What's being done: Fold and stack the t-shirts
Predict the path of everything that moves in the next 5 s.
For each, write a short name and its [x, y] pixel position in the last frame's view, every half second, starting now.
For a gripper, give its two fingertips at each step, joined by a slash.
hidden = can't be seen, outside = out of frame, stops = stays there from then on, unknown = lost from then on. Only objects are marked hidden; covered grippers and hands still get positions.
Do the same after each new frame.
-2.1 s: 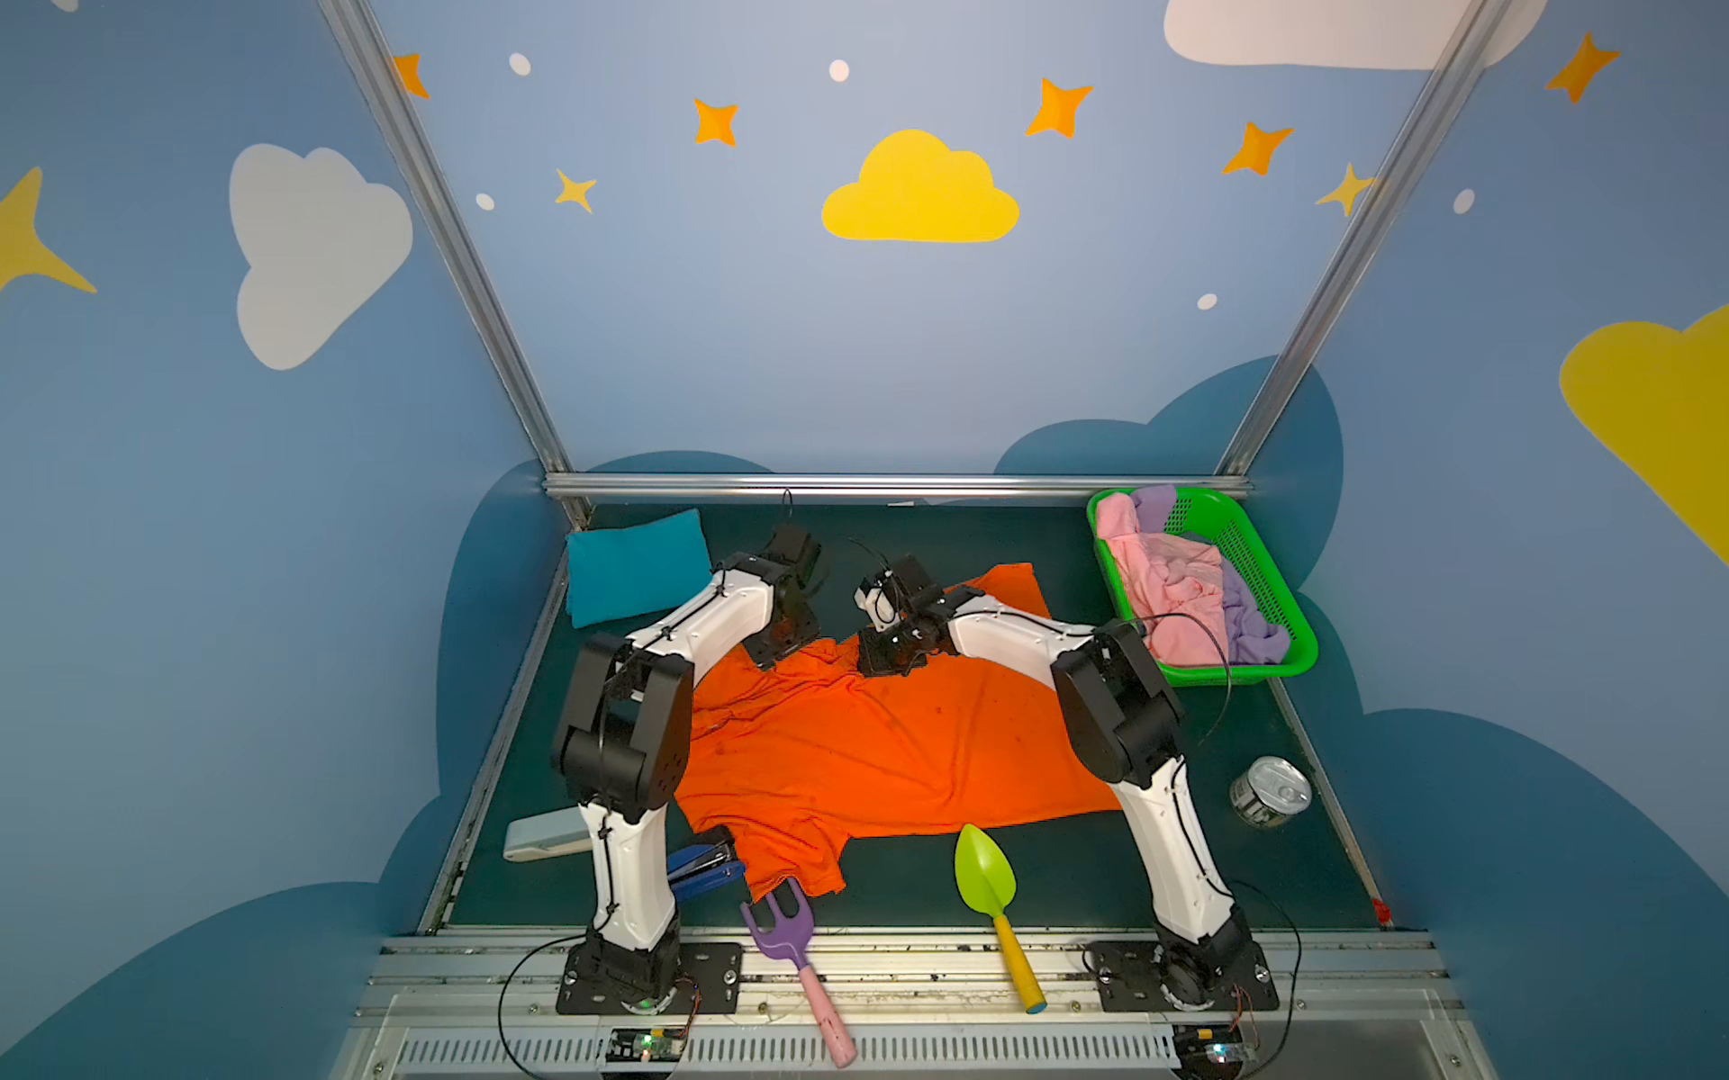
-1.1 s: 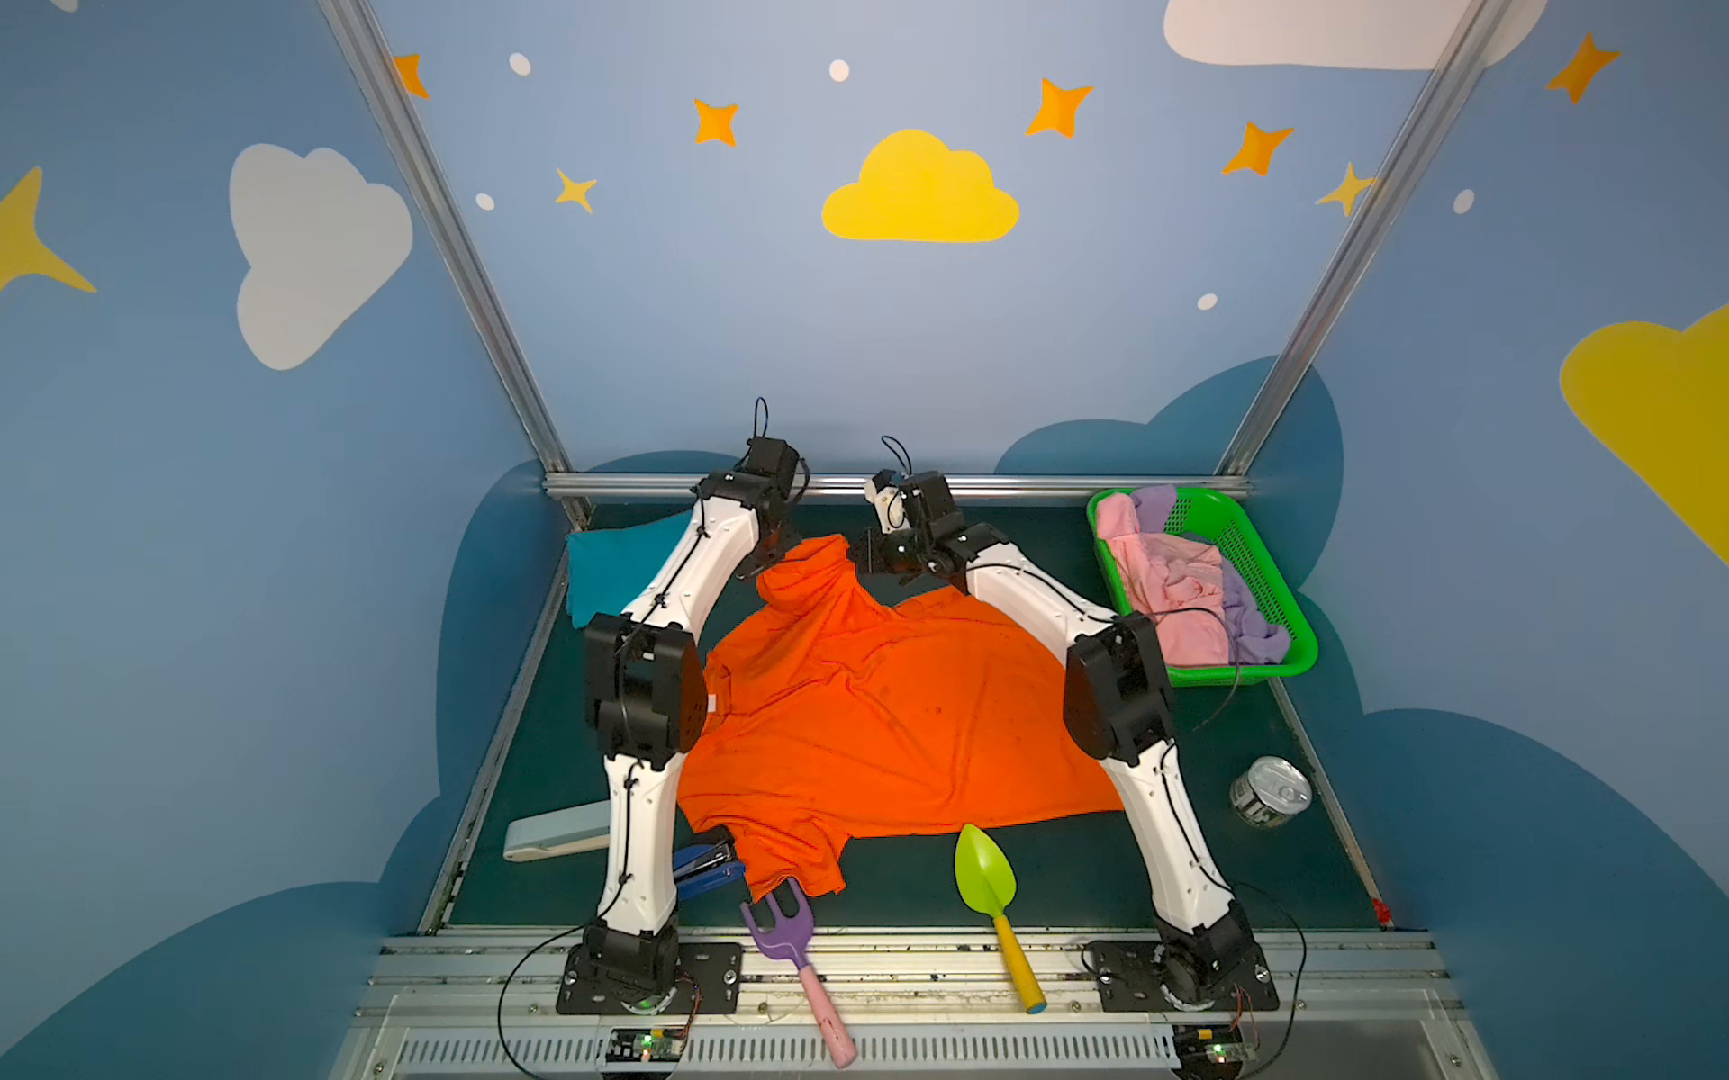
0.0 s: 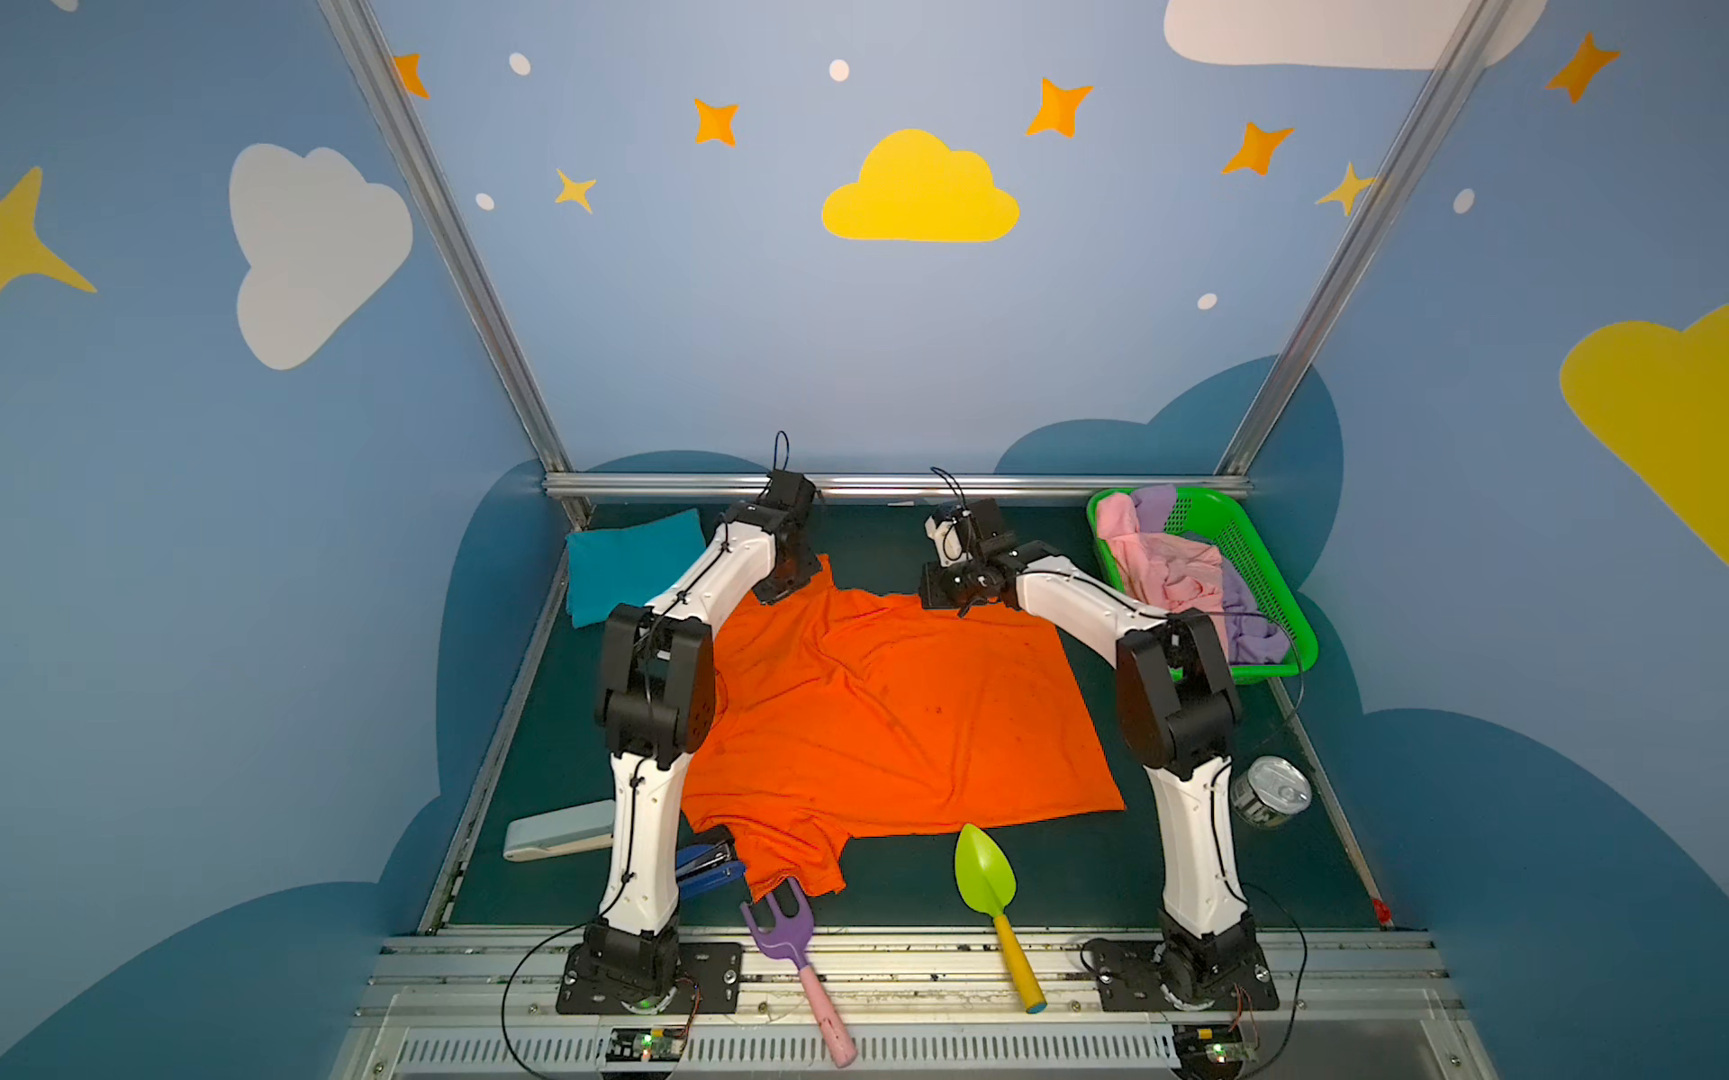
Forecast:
robot's left gripper: [783, 585]/[789, 581] [774, 593]/[780, 589] [772, 559]/[781, 554] [799, 581]/[817, 572] [798, 566]/[799, 565] [799, 537]/[800, 537] [780, 527]/[795, 518] [735, 639]/[756, 627] [713, 644]/[734, 630] [713, 658]/[742, 641] [742, 837]/[783, 822]
robot's right gripper: [920, 592]/[920, 592] [904, 597]/[904, 597] [955, 543]/[960, 544] [972, 605]/[972, 605] [980, 632]/[980, 632] [987, 642]/[987, 642] [1005, 650]/[1005, 650] [1026, 666]/[1026, 666] [1054, 682]/[1054, 682] [1093, 693]/[1108, 701] [1081, 743]/[1106, 756]

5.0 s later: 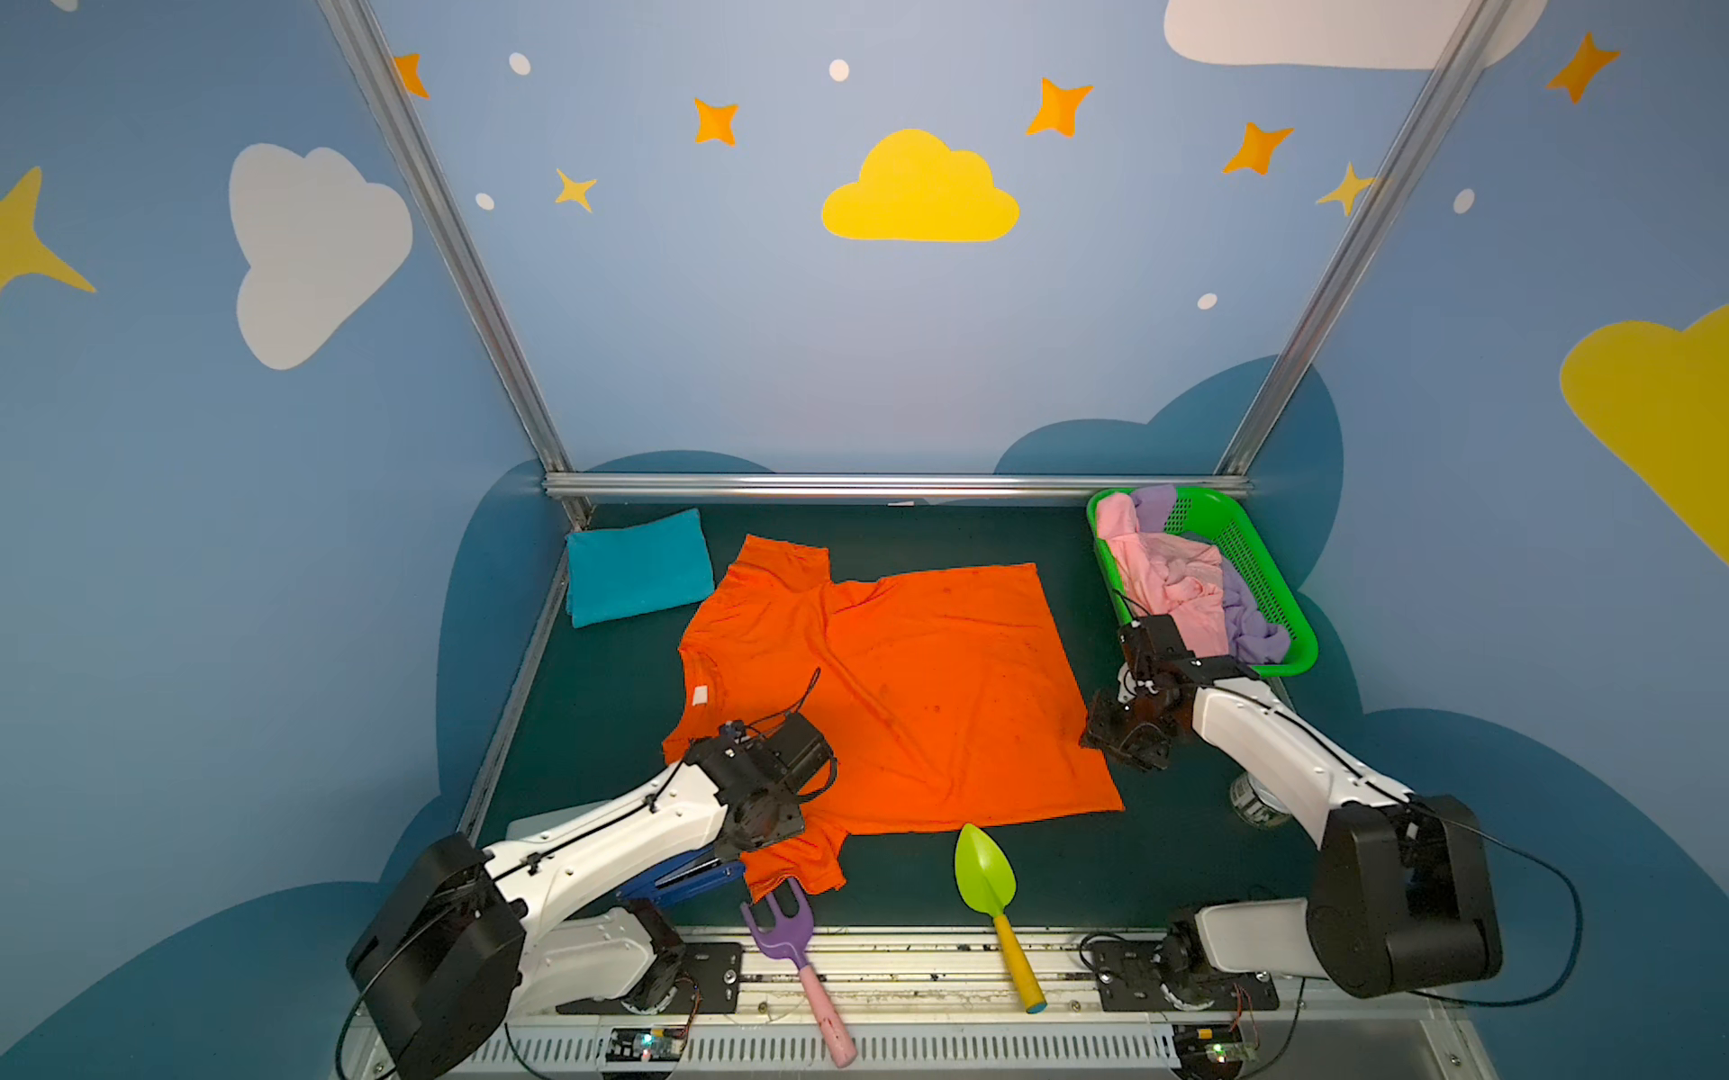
robot's left gripper: [742, 837]/[783, 822] [754, 858]/[792, 842] [727, 642]/[766, 617] [738, 560]/[772, 543] [741, 568]/[750, 562] [743, 573]/[743, 573] [736, 555]/[736, 555] [731, 572]/[731, 572] [717, 608]/[717, 608] [720, 639]/[720, 639] [719, 691]/[719, 691]
robot's right gripper: [1081, 743]/[1106, 756] [1076, 744]/[1107, 760] [1020, 612]/[1052, 619] [1004, 583]/[1045, 589] [993, 571]/[1033, 577] [1004, 567]/[1046, 574] [1006, 561]/[1032, 566] [1020, 569]/[1020, 569] [1034, 577]/[1034, 577] [1047, 611]/[1047, 611] [1054, 622]/[1054, 622]

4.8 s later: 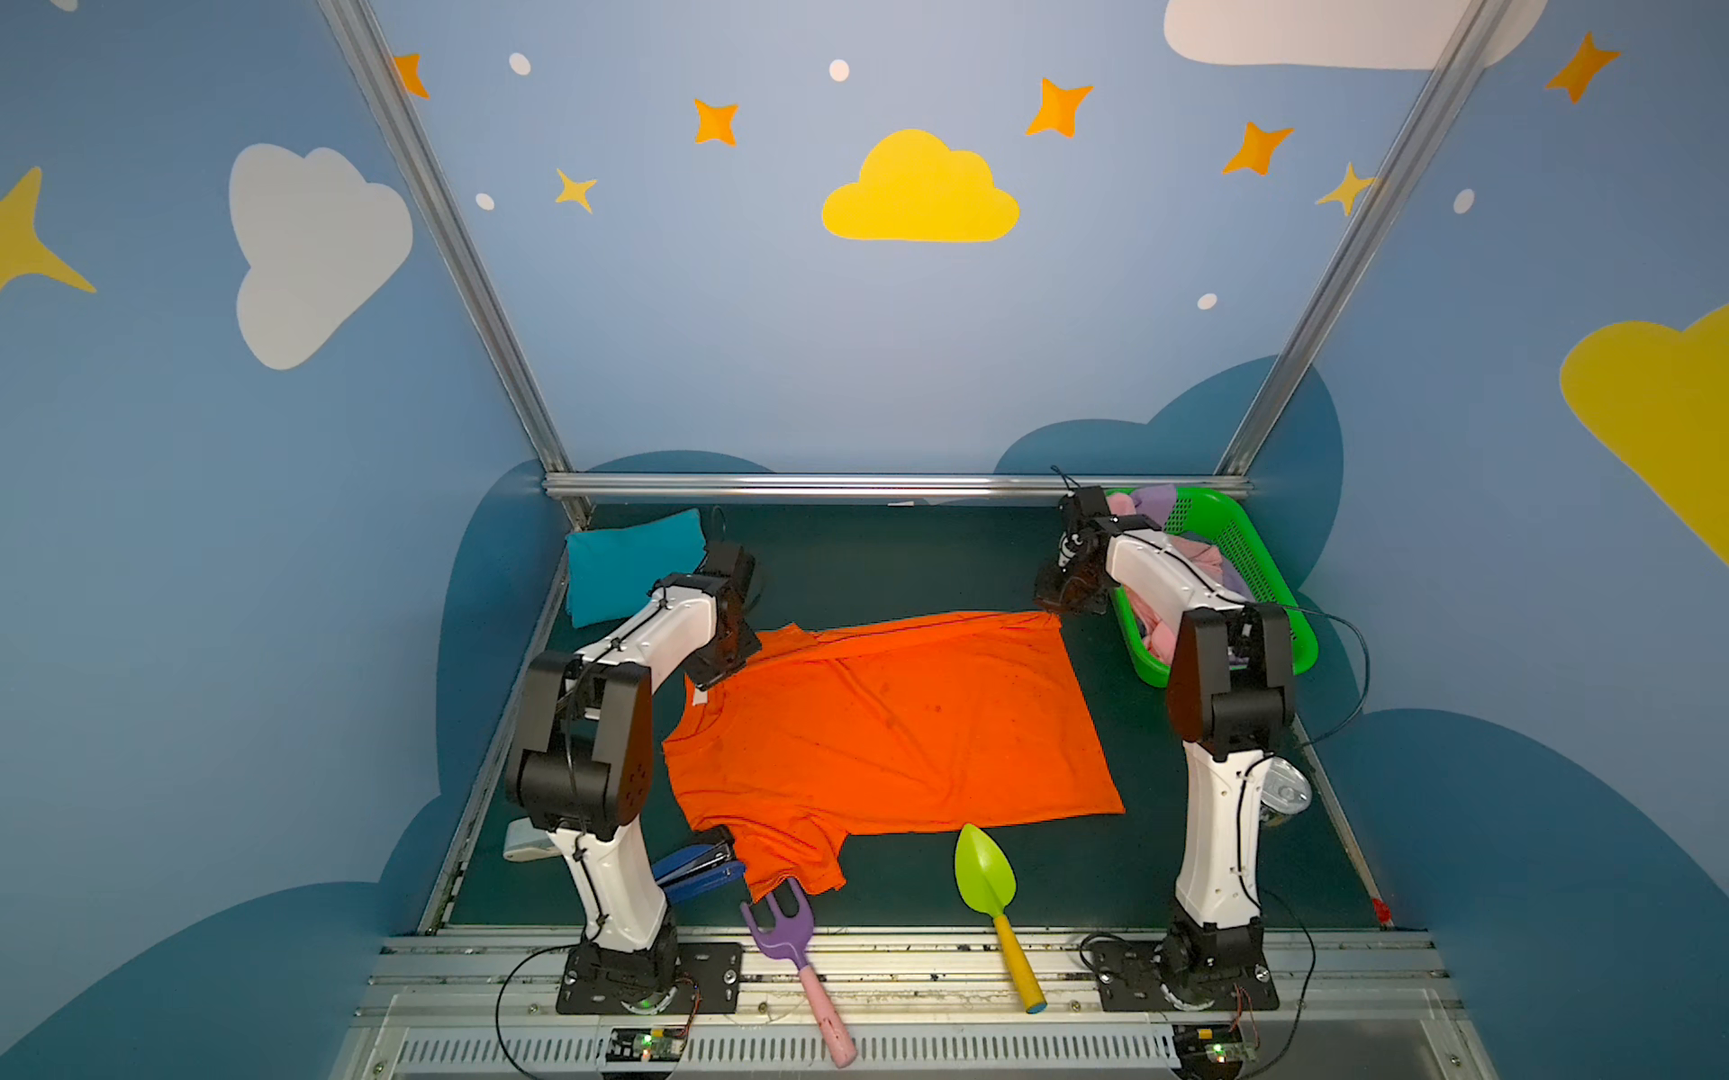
robot's left gripper: [724, 670]/[724, 670] [710, 705]/[720, 700] [704, 666]/[732, 649] [768, 634]/[803, 621] [776, 635]/[781, 634] [776, 662]/[776, 662] [769, 638]/[799, 629] [788, 650]/[795, 649] [795, 653]/[795, 653] [817, 738]/[828, 736] [771, 670]/[809, 654]
robot's right gripper: [1051, 608]/[1051, 608] [1056, 640]/[1057, 641] [1063, 614]/[1083, 619] [1018, 615]/[1018, 615] [983, 641]/[983, 641] [1005, 692]/[1005, 692] [1022, 685]/[1022, 685] stops

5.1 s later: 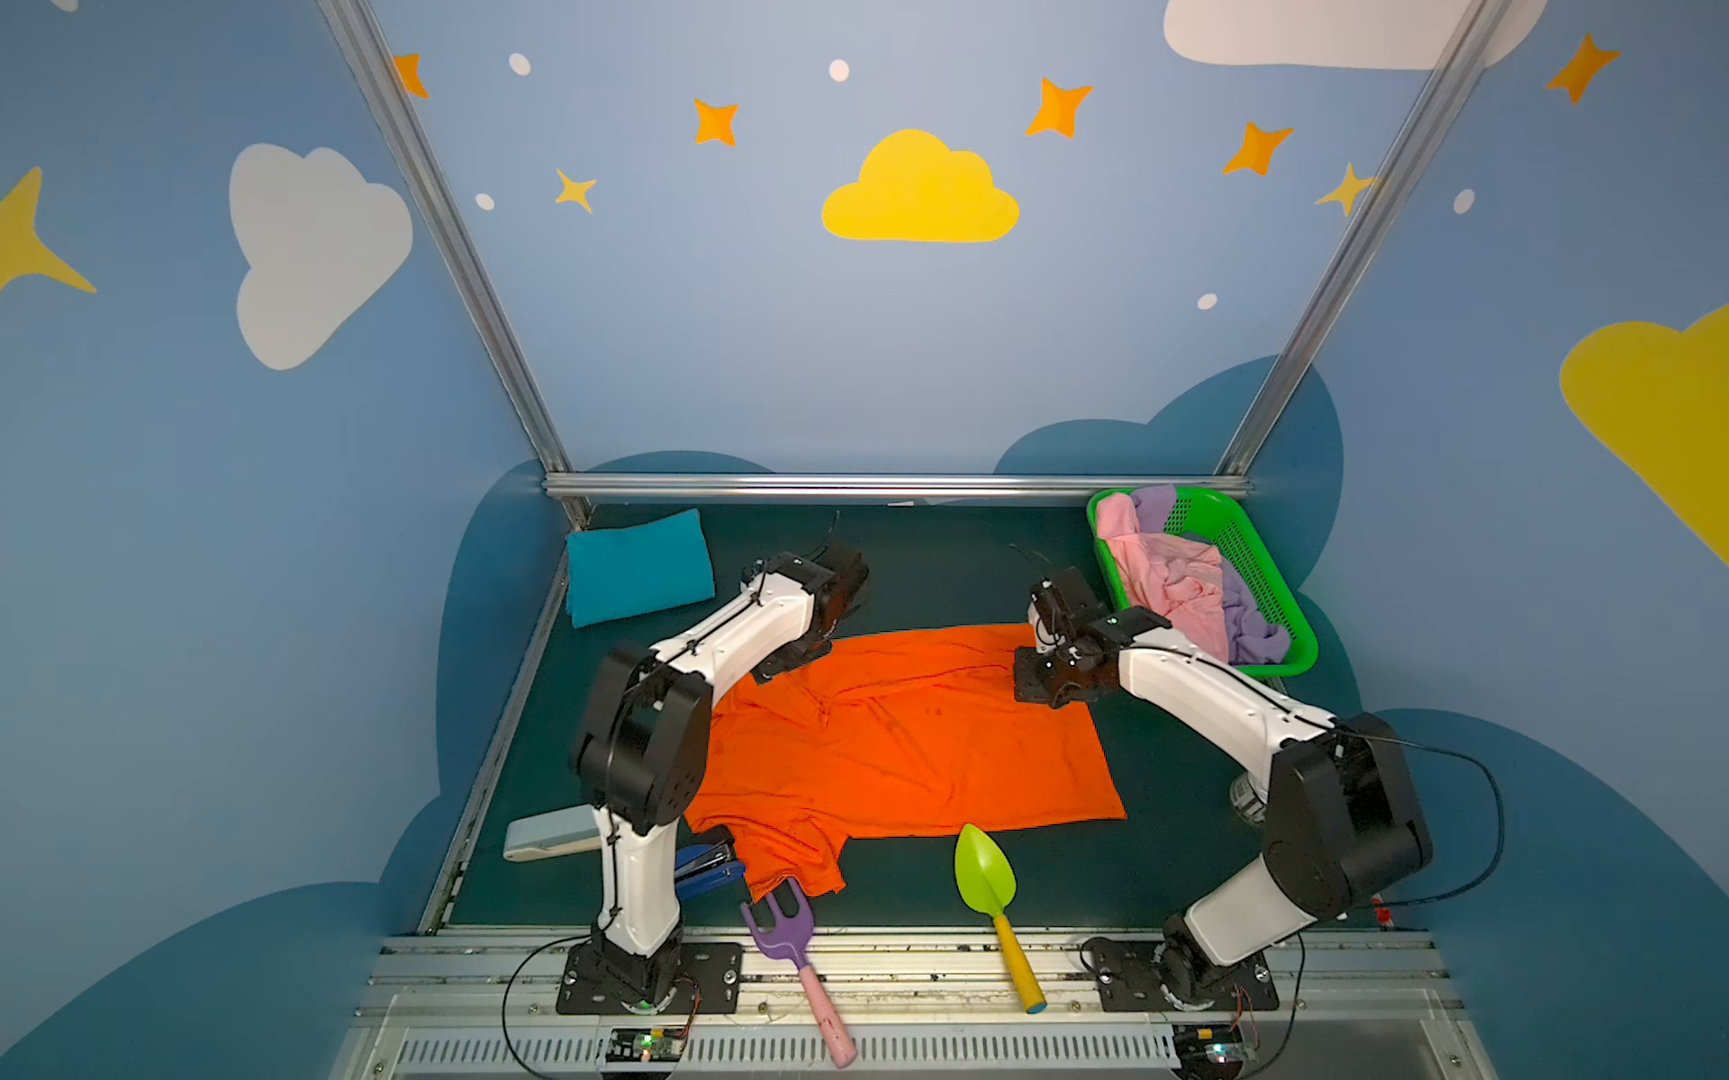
robot's left gripper: [754, 669]/[792, 653] [754, 674]/[790, 659] [765, 674]/[765, 674] [750, 746]/[756, 743] [725, 766]/[758, 746] [723, 735]/[758, 711] [720, 753]/[743, 735] [730, 754]/[730, 754] [713, 776]/[720, 768] [683, 772]/[709, 744] [696, 708]/[729, 681]
robot's right gripper: [1027, 690]/[1027, 690] [1030, 688]/[1030, 688] [1024, 690]/[1024, 690] [1010, 698]/[1010, 698] [998, 696]/[998, 696] [878, 736]/[886, 734] [817, 742]/[835, 739] [816, 730]/[817, 730] [839, 752]/[839, 752] [871, 751]/[877, 750] [952, 657]/[954, 657]

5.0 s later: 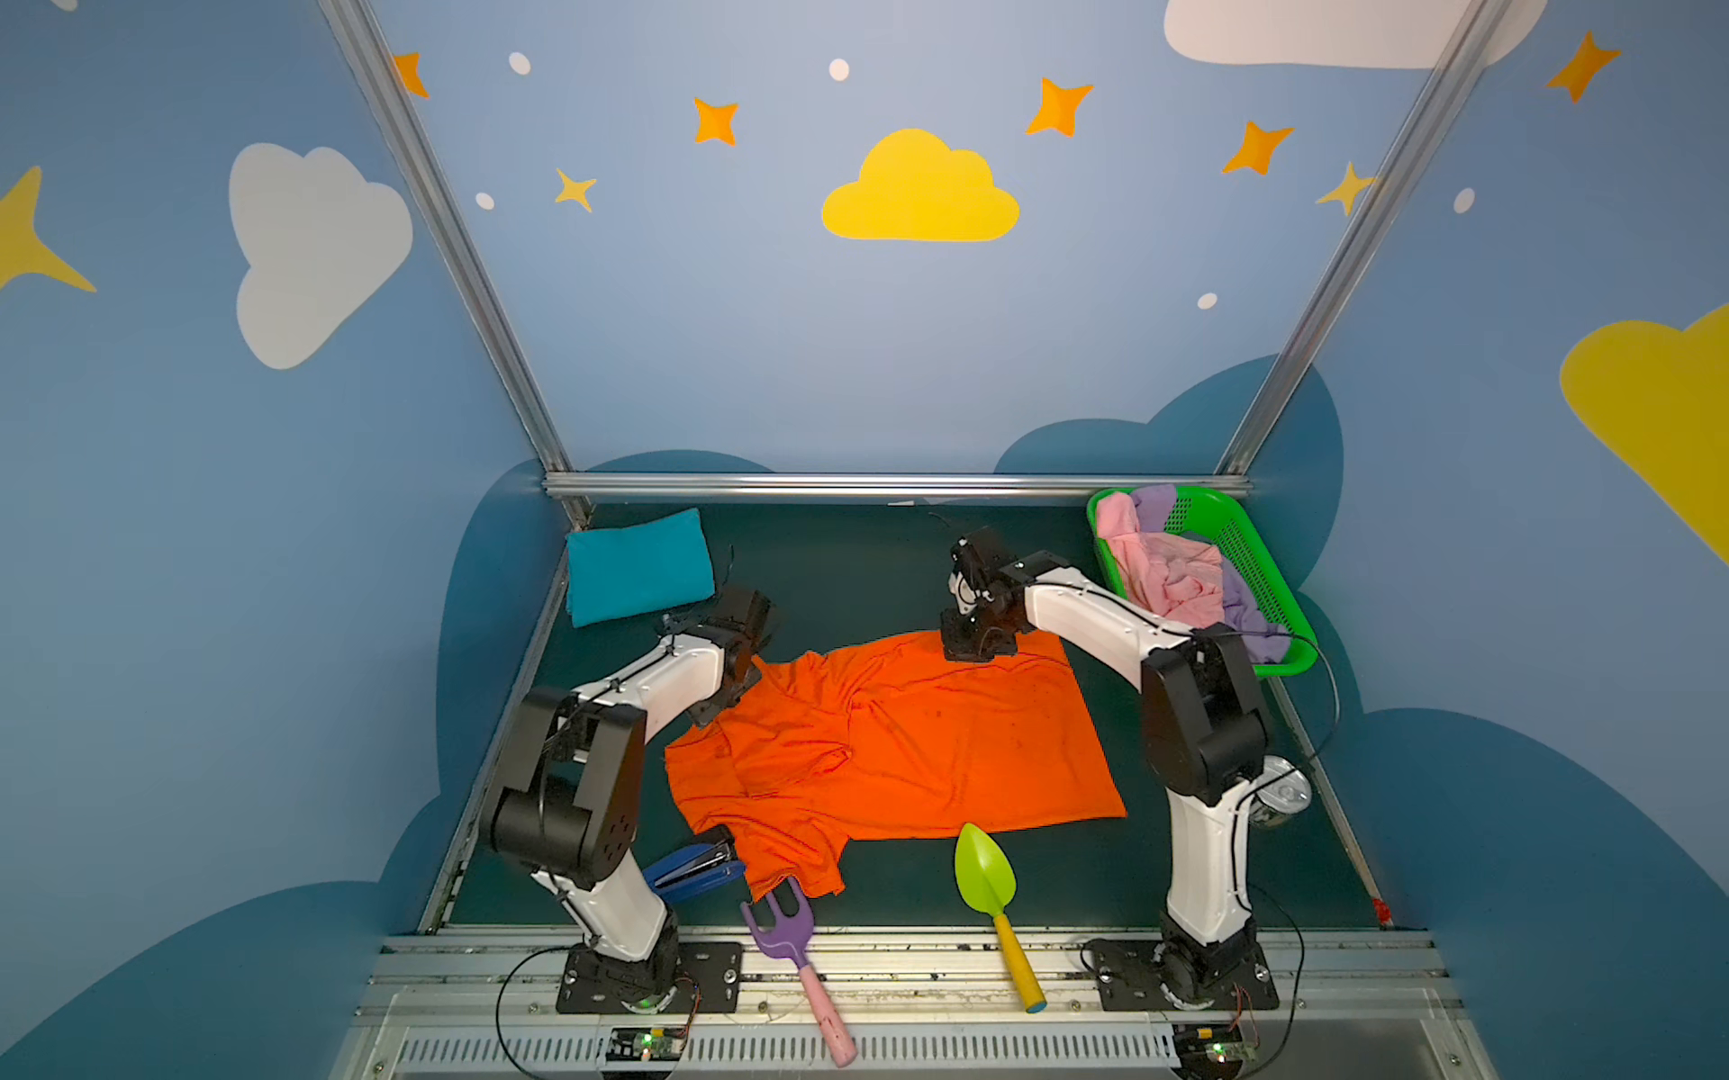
orange t-shirt: [886, 751] [889, 730] [890, 703] [889, 697] [889, 697] [889, 697] [889, 696] [891, 690] [888, 681] [887, 670] [889, 656]
robot's left gripper: [696, 708]/[729, 681] [681, 704]/[698, 688] [694, 657]/[709, 642] [692, 640]/[713, 619] [729, 756]/[760, 739] [748, 843]/[789, 824] [769, 836]/[770, 835] [793, 801]/[793, 801] [776, 760]/[776, 760] [758, 695]/[758, 695] [759, 655]/[759, 655]
robot's right gripper: [952, 657]/[954, 657] [967, 640]/[972, 641] [983, 600]/[989, 601] [1016, 604]/[1022, 605] [1055, 711]/[1088, 718] [1063, 736]/[1104, 749] [1069, 732]/[1111, 750] [1076, 750]/[1116, 770] [1082, 729]/[1082, 729] [1077, 681]/[1077, 681] [1072, 656]/[1073, 656]

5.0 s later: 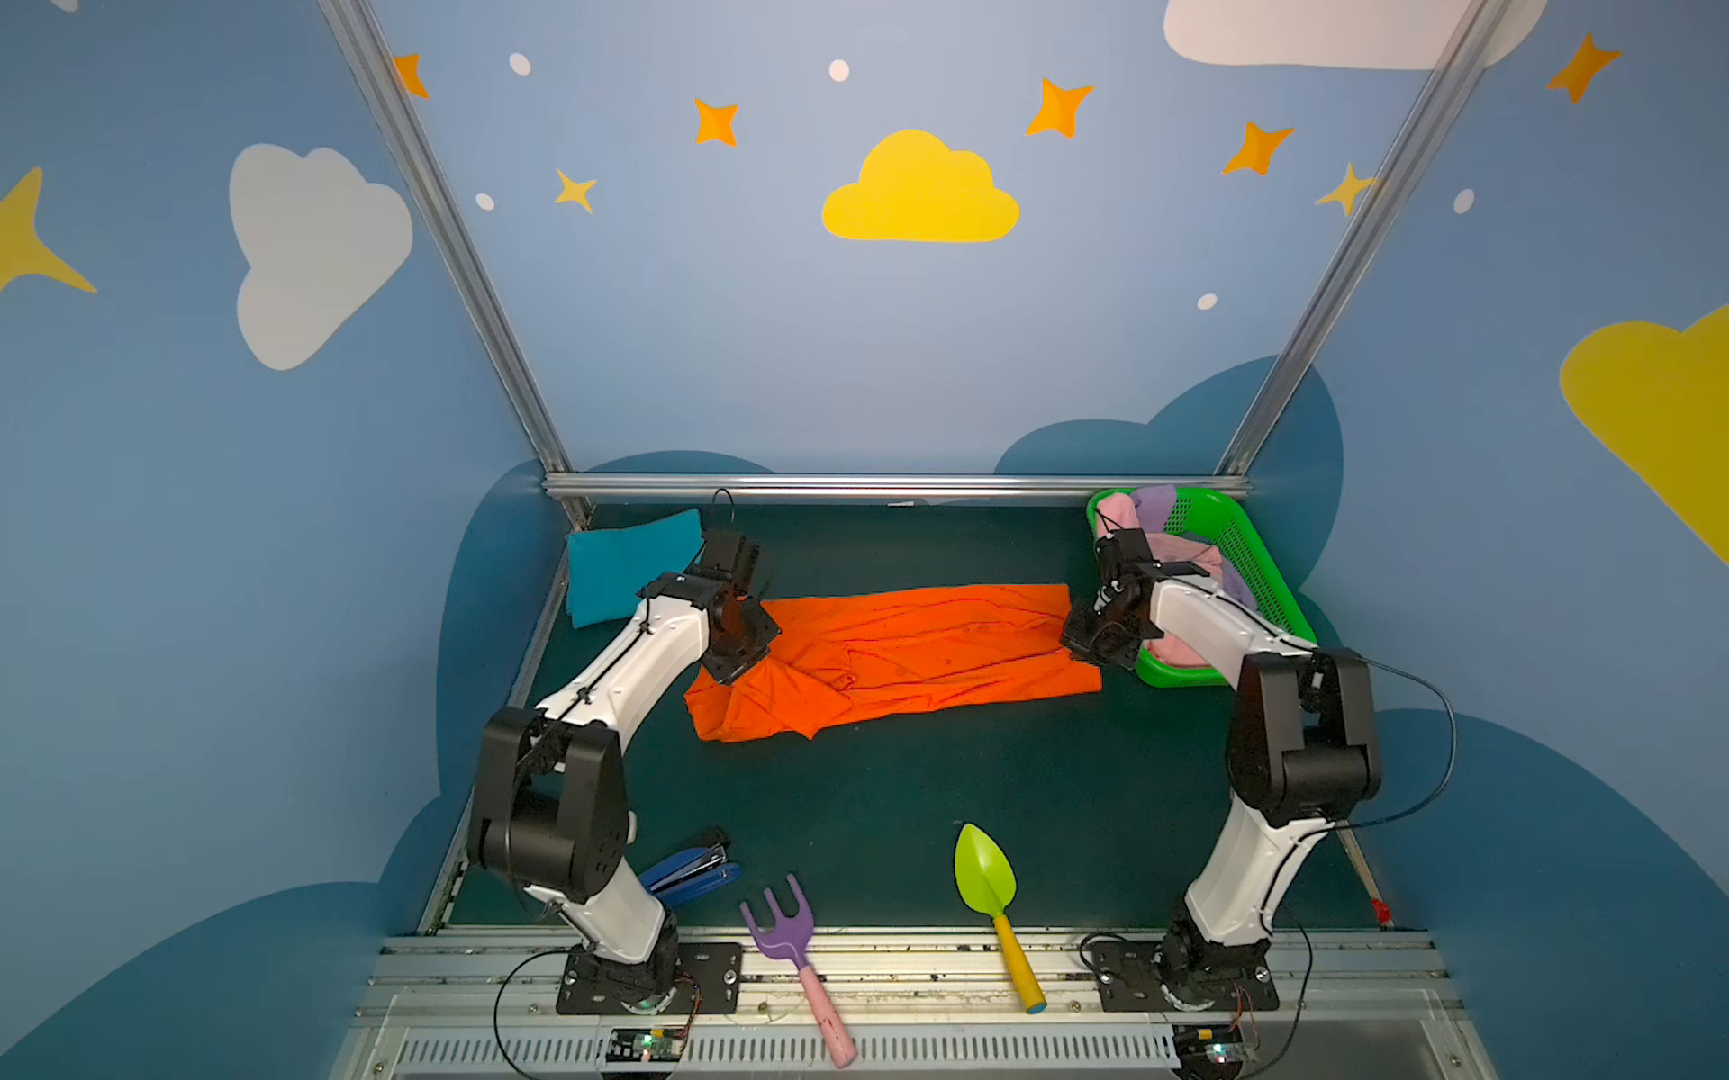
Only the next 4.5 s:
robot's left gripper: [759, 655]/[759, 655] [748, 638]/[748, 638] [740, 620]/[761, 600] [702, 706]/[718, 690] [695, 745]/[715, 724] [695, 727]/[695, 727] [682, 723]/[682, 723] [665, 711]/[670, 705] [711, 697]/[720, 688] [725, 714]/[733, 707]
robot's right gripper: [1072, 656]/[1073, 656] [1068, 632]/[1080, 638] [978, 628]/[999, 630] [820, 709]/[837, 693] [782, 710]/[798, 689] [796, 675]/[796, 675] [834, 617]/[843, 613] [840, 639]/[840, 639] [798, 662]/[798, 662] [785, 635]/[795, 632]

